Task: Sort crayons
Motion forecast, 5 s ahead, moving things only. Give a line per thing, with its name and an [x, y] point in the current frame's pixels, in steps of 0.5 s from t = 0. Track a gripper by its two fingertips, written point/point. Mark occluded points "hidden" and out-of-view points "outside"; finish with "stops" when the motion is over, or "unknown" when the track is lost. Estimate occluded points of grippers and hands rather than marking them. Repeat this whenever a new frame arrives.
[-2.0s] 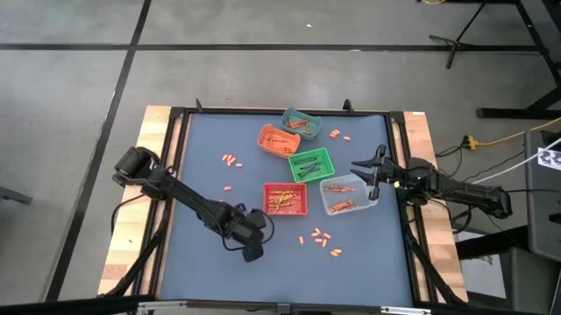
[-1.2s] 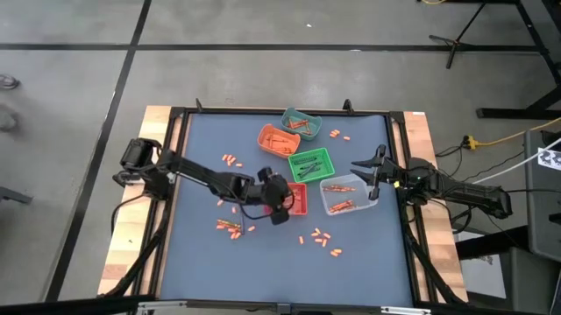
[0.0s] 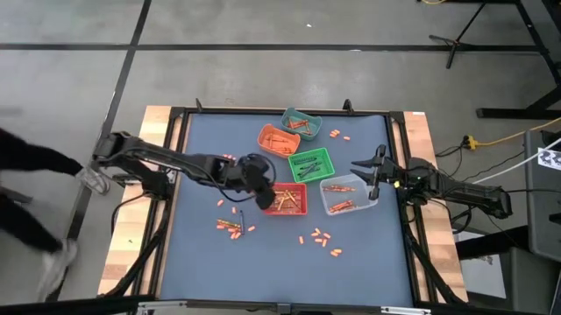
blue crayon: [242, 222] [242, 222] [242, 222] [242, 222] [242, 222] hidden hidden hidden [311, 166] stops
robot's left gripper: [272, 181]/[275, 185] [242, 203]/[246, 205] [239, 216]/[244, 218] [241, 220]/[245, 222] [243, 220]/[245, 221] [249, 219]/[249, 219] [255, 203]/[255, 204] [294, 178]/[294, 178] [310, 163]/[310, 164] stops

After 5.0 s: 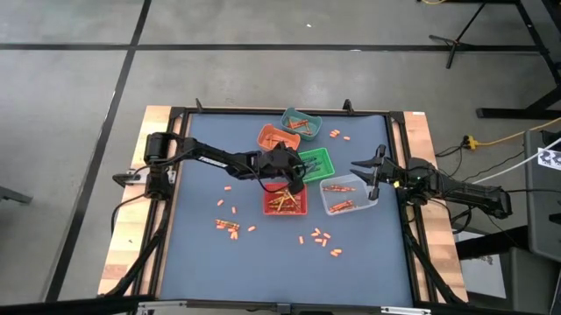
robot's left gripper: [306, 164]/[308, 166] [304, 163]/[307, 168] [273, 200]/[274, 205] [239, 224]/[240, 230] [228, 224]/[228, 229] [227, 223]/[227, 228] [227, 222]/[227, 228] [232, 223]/[232, 228] [226, 224]/[226, 229] [226, 223]/[226, 228] [228, 224]/[228, 224]

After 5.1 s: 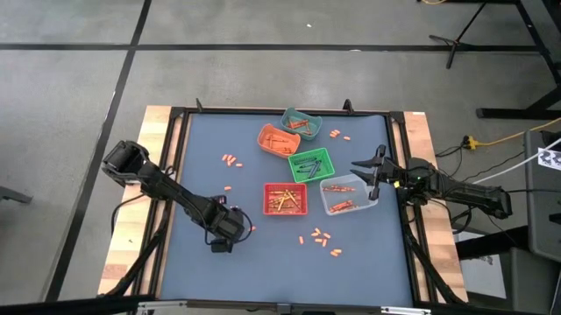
orange crayon: hidden hidden hidden hidden [298, 116] [297, 115] [300, 125] stops
robot's left gripper: [228, 224]/[228, 224] [236, 219]/[236, 219] [260, 195]/[260, 195] [290, 156]/[290, 156] [299, 120]/[299, 120] [300, 113]/[300, 114] [297, 113]/[300, 117] [300, 117]/[302, 120] [273, 162]/[274, 166] [245, 202]/[246, 207] [229, 214]/[229, 218]

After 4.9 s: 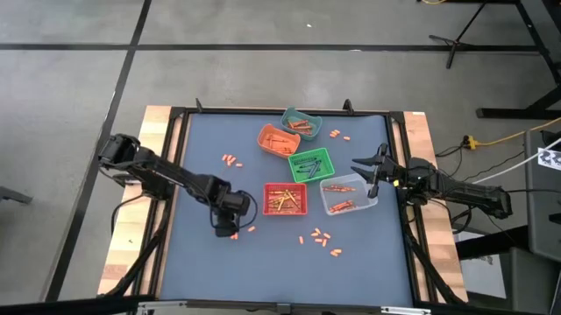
robot's left gripper: [231, 213]/[232, 217] [220, 214]/[221, 218] [225, 216]/[225, 217] [242, 214]/[242, 214] [271, 201]/[271, 202] [280, 194]/[280, 197] [292, 166]/[292, 169] [256, 142]/[256, 142] [225, 155]/[225, 155] [217, 161]/[217, 161] [222, 168]/[222, 168]

